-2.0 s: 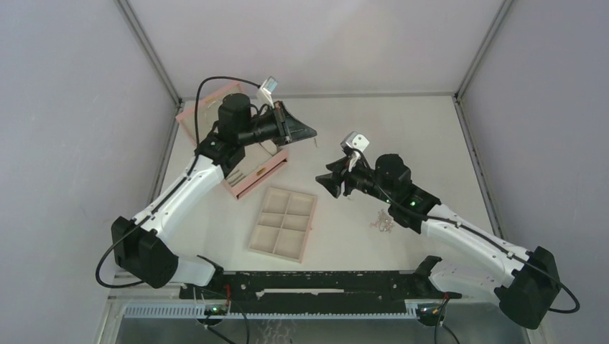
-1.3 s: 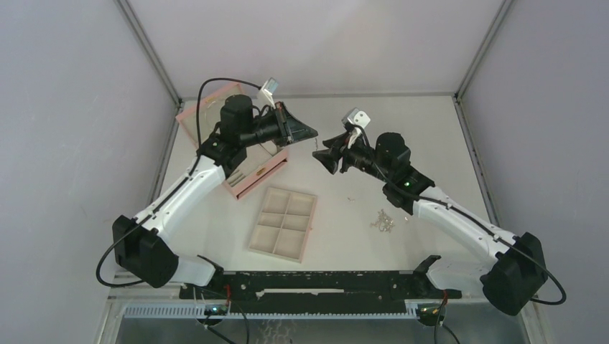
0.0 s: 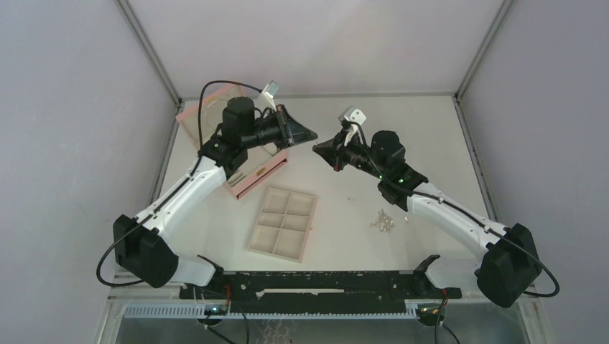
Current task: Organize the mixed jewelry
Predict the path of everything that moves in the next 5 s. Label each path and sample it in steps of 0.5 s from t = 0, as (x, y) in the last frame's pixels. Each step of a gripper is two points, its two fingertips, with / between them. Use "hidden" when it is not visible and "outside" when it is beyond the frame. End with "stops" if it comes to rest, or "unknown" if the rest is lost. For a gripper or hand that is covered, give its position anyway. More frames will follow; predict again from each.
small dangling earring: (316, 144) (314, 148) (333, 152) hidden hidden hidden hidden hidden hidden (338, 175) (338, 175)
robot's left gripper: (317, 135)/(317, 135) (312, 143)/(320, 139) (300, 150)/(313, 142) (304, 172)/(318, 160) (315, 183)/(328, 170) (311, 183)/(323, 170) (307, 184)/(319, 171) (306, 185)/(318, 172) (304, 184)/(318, 173) (322, 161)/(339, 163) (332, 159)/(344, 163)
robot's right gripper: (315, 146)/(315, 146) (314, 151)/(314, 151) (332, 154)/(332, 154) (343, 183)/(343, 183) (334, 192)/(334, 192) (337, 198)/(337, 198) (351, 185)/(351, 185) (334, 178)/(336, 178) (337, 174)/(351, 175) (365, 164)/(374, 167) (381, 156)/(390, 159)

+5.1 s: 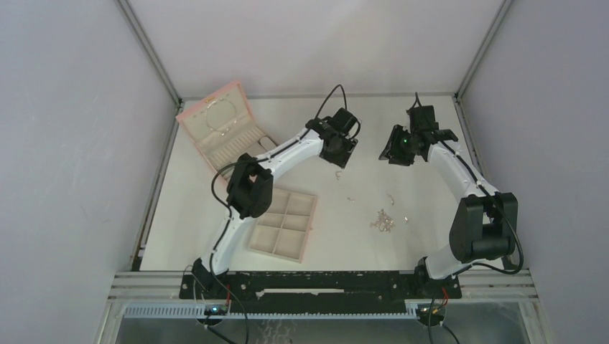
robot's left gripper: (333, 162)/(343, 167) (335, 169)/(343, 173) (335, 171)/(339, 174) (337, 176)/(338, 177) (336, 183)/(341, 185) (308, 159)/(317, 159) (301, 166)/(311, 166) (299, 167)/(309, 167) (298, 170)/(308, 170) stops
robot's right gripper: (381, 158)/(389, 161) (380, 159)/(388, 162) (380, 159)/(387, 162) (380, 159)/(386, 162) (379, 163)/(384, 165) (355, 171)/(358, 171) (336, 167)/(342, 167) (337, 168)/(343, 169) (336, 178)/(341, 178) stops

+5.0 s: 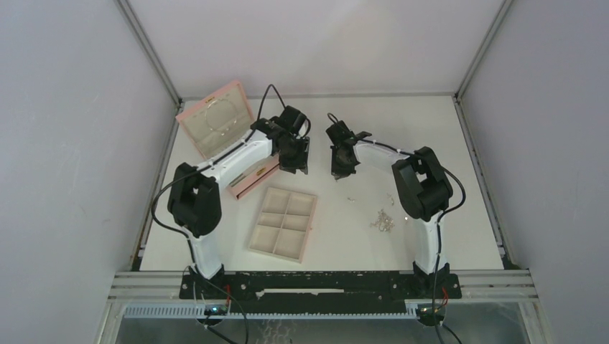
robot's left gripper: (297, 172)/(306, 172) (295, 173)/(309, 168) (303, 182)/(320, 169) (306, 185)/(322, 170) (319, 194)/(330, 184) (326, 190)/(335, 182) (333, 192)/(338, 189) (334, 193)/(337, 191) stops
robot's right gripper: (339, 177)/(339, 177) (339, 177)/(339, 177) (336, 182)/(336, 182) (342, 202)/(342, 202) (338, 196)/(338, 196) (336, 198)/(336, 198) stops

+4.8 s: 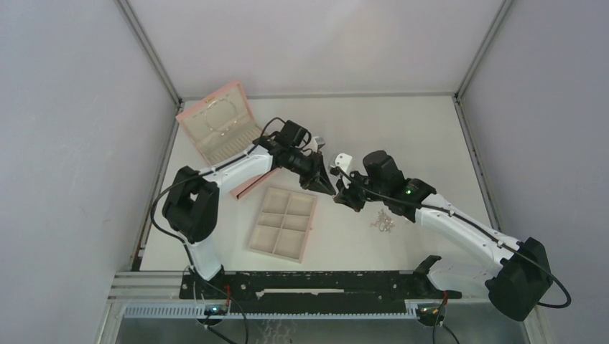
small dangling earring: (334, 197) (334, 197) (334, 198) (334, 198) (334, 198) (334, 198) (334, 199) (333, 199) (331, 199) (331, 188) (332, 172)
robot's left gripper: (335, 194)/(335, 194) (330, 193)/(333, 191) (333, 193)/(339, 188) (334, 197)/(340, 192) (334, 199)/(339, 196) (336, 200)/(338, 199) (338, 199)/(338, 199) (336, 198)/(336, 198) (332, 195)/(332, 195) (331, 187)/(331, 187) (336, 165)/(336, 165)
robot's right gripper: (335, 200)/(335, 200) (335, 200)/(335, 200) (335, 202)/(335, 202) (335, 202)/(335, 202) (335, 202)/(335, 202) (335, 202)/(335, 202) (335, 203)/(335, 203) (335, 203)/(335, 203) (333, 207)/(338, 197) (363, 171)/(363, 171) (348, 170)/(354, 176)

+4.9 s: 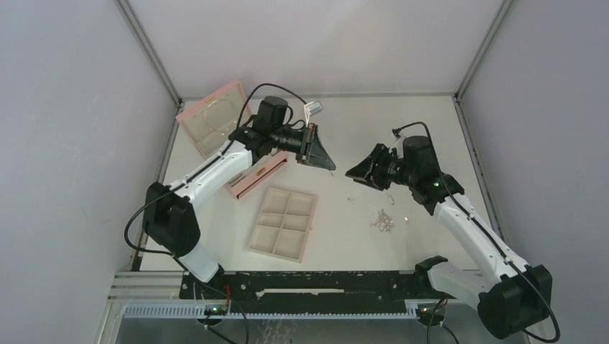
small dangling earring: (332, 173) (331, 160) (333, 157) (331, 165) (328, 170) (327, 167) (325, 163) stops
robot's left gripper: (335, 167)/(335, 167) (336, 152)/(336, 152) (337, 150)/(337, 150) (336, 164)/(336, 164) (335, 164)/(335, 164) (333, 160)/(333, 160) (333, 158)/(333, 158) (331, 154)/(331, 154) stops
robot's right gripper: (348, 172)/(354, 177) (350, 160)/(354, 167) (348, 155)/(353, 160) (349, 160)/(357, 156) (340, 175)/(345, 167) (346, 155)/(350, 152) (338, 153)/(339, 157) (336, 154)/(336, 157) stops

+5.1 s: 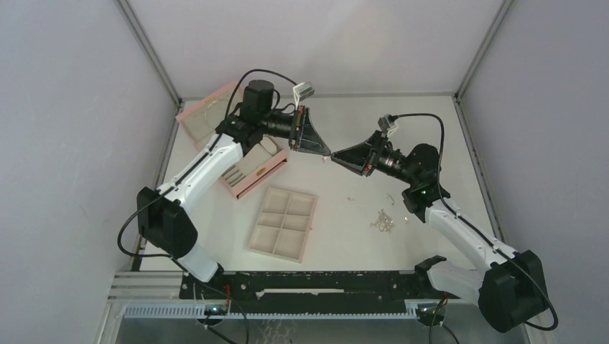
small dangling earring: (324, 159) (324, 159) (324, 159) (324, 159) (323, 159) (323, 159) (323, 159) (328, 160) (331, 161) (334, 161) (337, 161)
robot's left gripper: (331, 152)/(331, 152) (331, 152)/(331, 152) (331, 153)/(331, 153) (331, 153)/(331, 153) (330, 152)/(330, 152) (330, 152)/(330, 152) (330, 152)/(330, 152) (330, 152)/(330, 152) (328, 151)/(329, 150) (312, 146)/(318, 147) (306, 131)/(322, 141)

